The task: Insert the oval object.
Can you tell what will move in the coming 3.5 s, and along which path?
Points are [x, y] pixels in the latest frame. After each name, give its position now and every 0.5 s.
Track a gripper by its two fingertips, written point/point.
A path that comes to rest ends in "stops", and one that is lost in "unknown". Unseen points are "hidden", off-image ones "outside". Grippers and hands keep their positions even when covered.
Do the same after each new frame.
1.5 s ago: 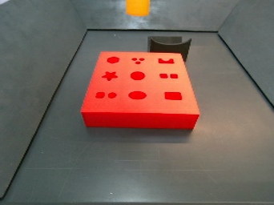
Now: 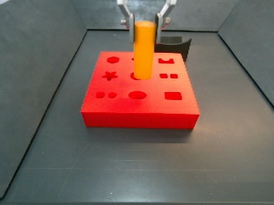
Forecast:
orange oval peg: [144, 50] [141, 59] [140, 65] [141, 71] [140, 75] [140, 90] [140, 91] [137, 96]
robot gripper: [132, 42]/[158, 43] [130, 51]/[155, 51] [129, 59]/[153, 58] [131, 65]/[154, 64] [131, 70]/[153, 68] [131, 86]/[151, 84] [131, 88]/[151, 86] [127, 93]/[148, 91]

